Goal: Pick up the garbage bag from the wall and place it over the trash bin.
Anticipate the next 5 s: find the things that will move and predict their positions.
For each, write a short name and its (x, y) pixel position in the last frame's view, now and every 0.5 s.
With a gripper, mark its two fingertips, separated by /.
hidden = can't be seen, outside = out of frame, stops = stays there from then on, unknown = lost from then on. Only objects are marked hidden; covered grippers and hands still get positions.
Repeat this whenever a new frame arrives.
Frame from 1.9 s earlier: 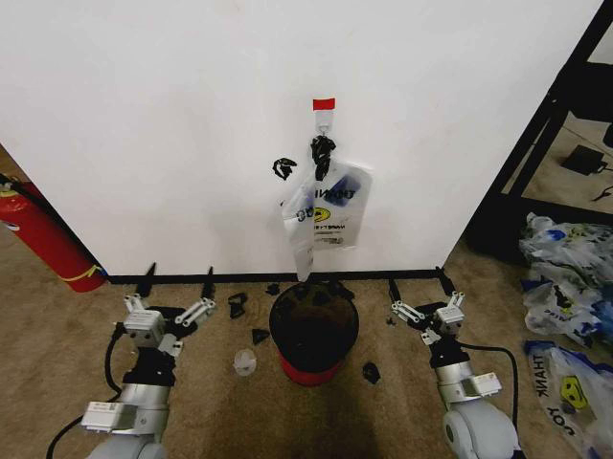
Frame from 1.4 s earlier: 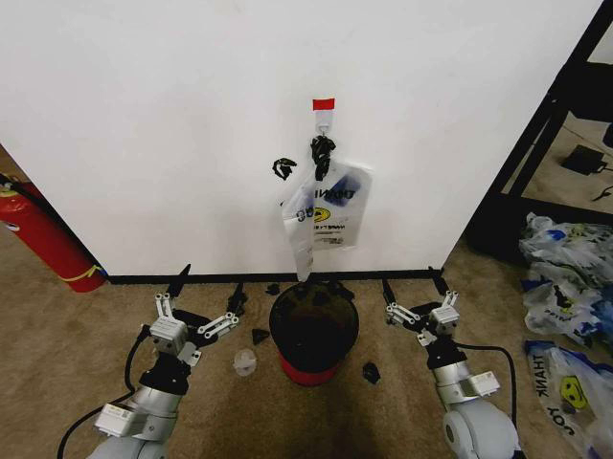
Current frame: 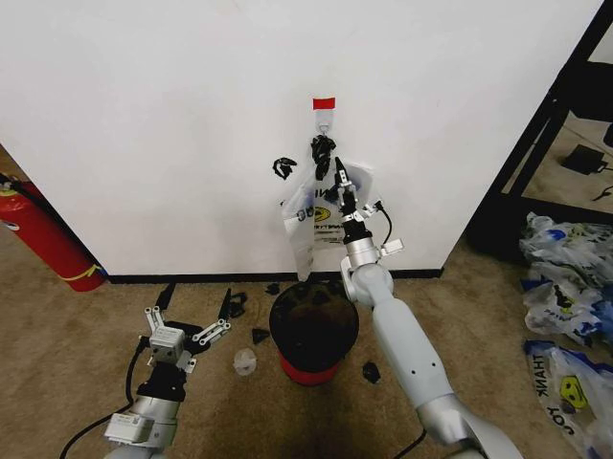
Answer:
translucent plastic bag with blue handles: (326, 210) (326, 210) (326, 210) (325, 209) (324, 209) (321, 216) (328, 222) (329, 222) (331, 222) (329, 221) (326, 219)
robot's right gripper: (336, 173)/(338, 160) (330, 179)/(330, 164) (321, 177)/(320, 166) (320, 165)/(319, 162) (323, 167)/(323, 167) (322, 223)/(322, 223) (339, 277)/(339, 277) (347, 314)/(347, 314) (353, 295)/(353, 295) (363, 278)/(358, 282) (408, 231)/(386, 249)

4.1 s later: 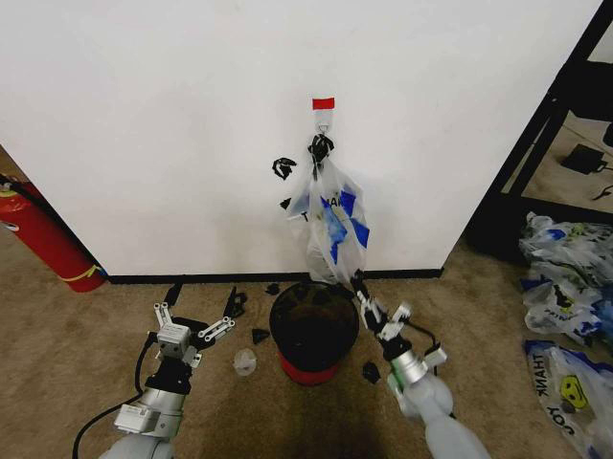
robot's left gripper: (185, 278)/(232, 288) (182, 279)/(230, 289) (189, 280)/(236, 290) (185, 283)/(232, 292) (186, 282)/(232, 291) (184, 279)/(230, 289) (221, 246)/(264, 261) (297, 237)/(333, 257) (314, 222)/(345, 244) (307, 221)/(334, 242) (285, 207)/(314, 226)
robot's right gripper: (354, 286)/(354, 286) (368, 285)/(362, 294) (408, 220)/(381, 239) (380, 220)/(356, 246) (360, 221)/(344, 236) (354, 226)/(350, 229) (363, 210)/(363, 210) (371, 221)/(371, 221) (376, 221)/(376, 221) (374, 220)/(374, 220) (378, 216)/(378, 216)

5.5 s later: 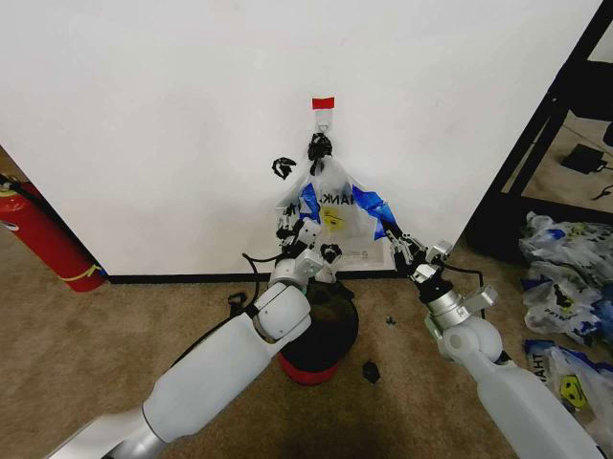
translucent plastic bag with blue handles: (334, 218) (332, 219) (325, 233) (315, 250) (304, 282) (306, 298) (310, 314) (306, 334) (309, 335) (308, 339) (308, 341)
robot's left gripper: (291, 207)/(308, 216) (286, 203)/(287, 204) (268, 215)/(268, 215) (247, 246)/(247, 246) (221, 265)/(221, 265) (229, 276)/(229, 276) (245, 306)/(245, 306) (245, 347)/(245, 347) (244, 337)/(245, 337) (241, 339)/(241, 339) (238, 351)/(251, 358)
robot's right gripper: (384, 218)/(384, 218) (383, 224)/(383, 224) (374, 267)/(374, 267) (373, 303)/(373, 303) (362, 328)/(362, 329) (371, 313)/(370, 313) (377, 341)/(377, 342) (377, 377)/(377, 377) (387, 349)/(387, 349) (378, 338)/(378, 338) (403, 349)/(394, 358)

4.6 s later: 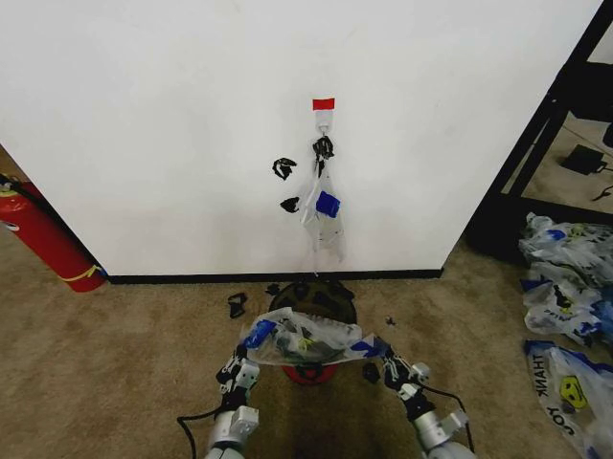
translucent plastic bag with blue handles: (307, 339) (309, 342) (310, 344) (311, 345) (311, 344) (309, 340) (309, 332) (310, 324) (310, 319) stops
robot's left gripper: (241, 341)/(241, 341) (238, 351)/(254, 361) (252, 327)/(271, 358) (259, 310)/(281, 343) (258, 304)/(278, 330) (269, 312)/(276, 322) (276, 312)/(276, 312) (270, 296)/(271, 297) (274, 283)/(274, 283) (270, 279)/(270, 279) (272, 291)/(272, 291)
robot's right gripper: (378, 339)/(378, 339) (408, 347)/(398, 360) (417, 337)/(410, 375) (382, 320)/(366, 356) (351, 336)/(342, 360) (346, 334)/(344, 337) (353, 303)/(353, 303) (347, 288)/(347, 288) (349, 277)/(348, 278) (348, 277)/(348, 277) (346, 300)/(346, 300)

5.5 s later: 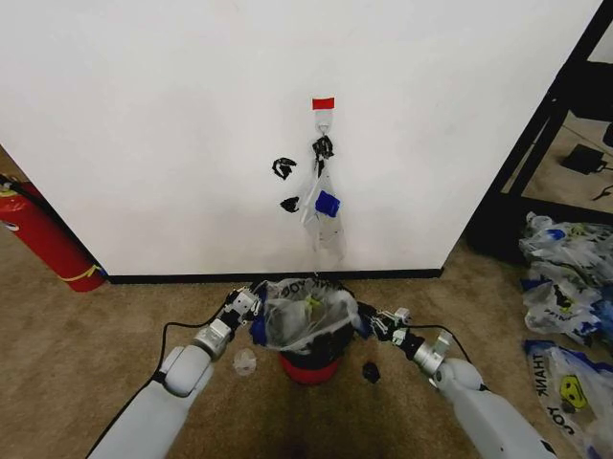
robot's left gripper: (261, 280)/(264, 283) (244, 279)/(263, 291) (236, 295)/(261, 318) (242, 299)/(256, 332) (222, 296)/(251, 323) (223, 338)/(255, 362) (225, 343)/(257, 367) (240, 346)/(271, 374) (257, 357)/(287, 384) (275, 362)/(291, 375) (280, 360)/(281, 360)
robot's right gripper: (360, 305)/(358, 306) (380, 303)/(368, 314) (389, 307)/(375, 332) (379, 310)/(367, 337) (377, 287)/(367, 312) (364, 294)/(366, 321) (356, 295)/(358, 311) (356, 309)/(357, 318) (360, 317)/(360, 318) (365, 323)/(365, 323) (367, 327)/(367, 328)

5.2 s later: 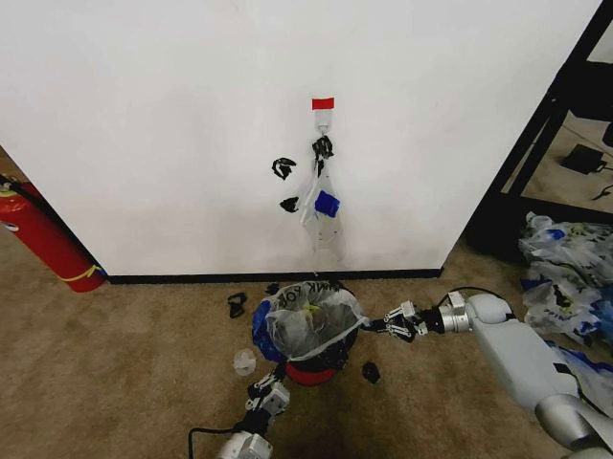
translucent plastic bag with blue handles: (306, 321) (311, 326) (312, 325) (316, 326) (318, 327) (318, 327) (318, 327) (316, 326) stops
robot's left gripper: (284, 361)/(284, 361) (274, 369)/(274, 369) (266, 375)/(267, 375) (256, 376)/(258, 379) (255, 364)/(270, 382) (250, 362)/(274, 388) (242, 361)/(267, 386) (244, 357)/(269, 381) (230, 343)/(259, 364) (218, 339)/(249, 358) (221, 342)/(251, 361)
robot's right gripper: (367, 328)/(367, 328) (371, 345)/(371, 346) (360, 343)/(360, 343) (371, 355)/(372, 366) (412, 336)/(417, 367) (377, 279)/(359, 298) (359, 313)/(333, 322) (353, 323)/(332, 325) (345, 306)/(339, 306) (350, 314)/(347, 314) (352, 311)/(335, 312)

